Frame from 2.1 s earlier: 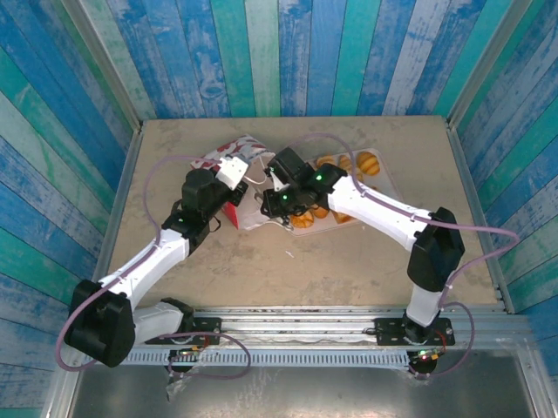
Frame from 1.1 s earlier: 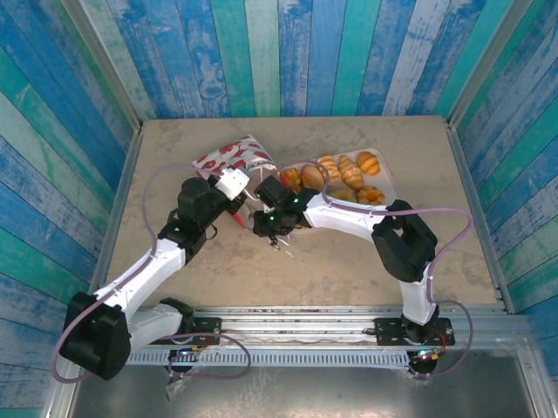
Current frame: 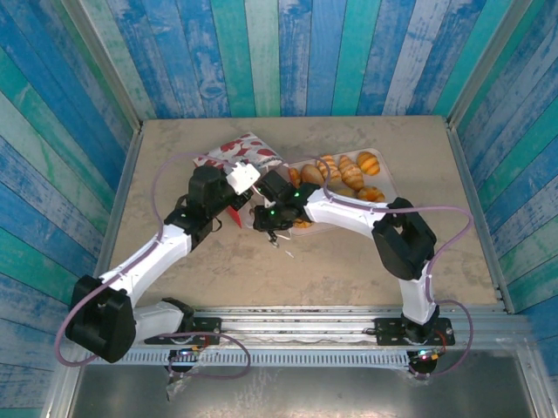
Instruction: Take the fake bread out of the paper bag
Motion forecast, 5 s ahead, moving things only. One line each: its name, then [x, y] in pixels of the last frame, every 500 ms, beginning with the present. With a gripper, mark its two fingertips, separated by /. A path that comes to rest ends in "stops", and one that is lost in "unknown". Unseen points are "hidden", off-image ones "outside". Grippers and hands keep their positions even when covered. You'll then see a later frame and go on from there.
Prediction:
red and white paper bag: [242, 179] [242, 178] [241, 177] [237, 177] [234, 174] [235, 177] [232, 174] [225, 171] [222, 171] stops
metal tongs: [255, 214] [255, 210] [253, 203] [244, 196] [242, 194] [245, 195] [254, 194] [268, 193] [301, 193] [334, 194] [347, 193]
robot's left gripper: [251, 174]/[251, 174] [251, 174]/[251, 174] [250, 172]/[250, 172] [253, 176]/[253, 176] [251, 176]/[251, 176] [250, 173]/[250, 173] [249, 171]/[249, 171] [241, 165]/[241, 165] [234, 160]/[234, 160] stops
robot's right gripper: [255, 227]/[263, 226] [257, 221]/[267, 221] [254, 214]/[266, 215] [249, 207]/[261, 209] [249, 208]/[258, 209] [252, 207]/[259, 208] [258, 205]/[265, 206] [263, 207]/[270, 207] [279, 214]/[285, 213] [335, 206]/[343, 205] [391, 204]/[399, 204]

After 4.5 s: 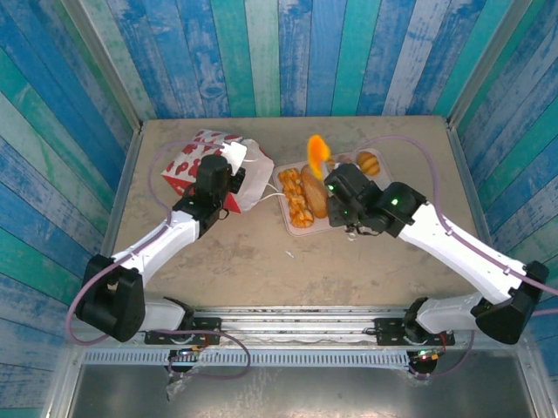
yellow ridged fake bread: [318, 156] hidden hidden hidden hidden hidden hidden hidden [370, 169] [375, 175] [397, 185]
metal tongs: [334, 194] [347, 193] [360, 191] [368, 190] [354, 192] [349, 189] [370, 178] [373, 178] [377, 177] [385, 180] [405, 185]
robot's right gripper: [333, 206]/[341, 205] [390, 204]/[399, 204] [388, 213]/[396, 211] [387, 210]/[394, 208] [370, 211]/[381, 206] [359, 209]/[371, 204] [370, 194]/[388, 191] [370, 197]/[387, 195] [373, 201]/[385, 200] [384, 202]/[395, 199] [402, 206]/[414, 204]

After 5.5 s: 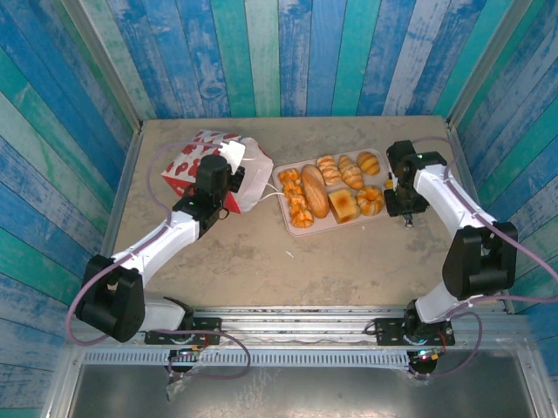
red and white paper bag: [218, 171] [221, 171] [222, 171] [222, 171] [223, 170] [225, 167] [233, 151] [237, 144] [239, 148] [241, 152] [241, 153]
metal tongs: [399, 192] [398, 185] [410, 178] [406, 171] [398, 172] [404, 168] [410, 181] [412, 190] [409, 194] [407, 198] [404, 209]
robot's left gripper: [231, 157]/[231, 157] [231, 155]/[231, 155] [232, 155]/[232, 155] [232, 155]/[232, 155] [233, 154]/[233, 154] [233, 153]/[233, 153] [221, 129]/[221, 129] [210, 130]/[210, 130] [210, 137]/[212, 136] [197, 138]/[214, 125] [190, 136]/[211, 120]
robot's right gripper: [395, 214]/[410, 212] [392, 206]/[408, 204] [406, 201]/[416, 202] [397, 195]/[406, 195] [394, 195]/[403, 195] [400, 187]/[410, 187] [403, 193]/[414, 194] [404, 201]/[414, 203] [398, 208]/[408, 210] [395, 210]/[405, 212] [402, 222]/[412, 225]

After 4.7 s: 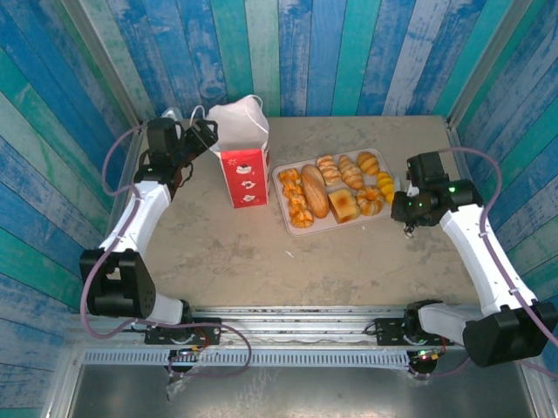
metal tongs: [405, 199] [404, 215] [402, 230] [400, 245] [407, 245] [413, 245] stops
robot's left gripper: [195, 140]/[215, 124] [181, 132]/[203, 117] [163, 142]/[187, 126] [154, 154]/[179, 137] [154, 155]/[178, 139] [154, 154]/[178, 138] [154, 155]/[178, 138] [147, 185]/[170, 166] [152, 198]/[180, 186] [170, 192]/[200, 189] [176, 189]/[204, 187]
robot's right gripper: [396, 212]/[406, 214] [406, 230]/[415, 233] [393, 259]/[402, 262] [393, 257]/[405, 261] [397, 257]/[413, 265] [395, 251]/[418, 264] [413, 217]/[443, 237] [416, 200]/[448, 218] [411, 198]/[442, 211] [410, 191]/[442, 202] [401, 188]/[433, 194]

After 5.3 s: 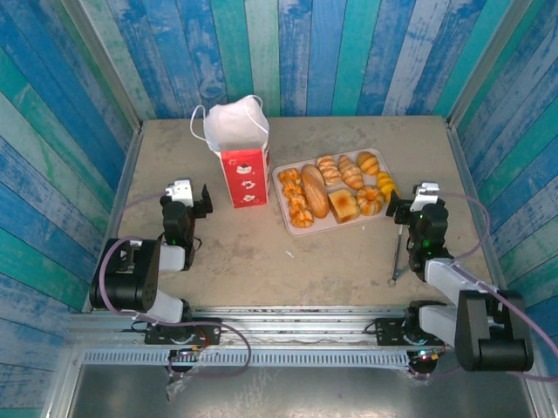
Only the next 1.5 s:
robot's right gripper: [394, 192]/[426, 194] [380, 197]/[410, 195] [379, 186]/[409, 184] [379, 185]/[410, 184]

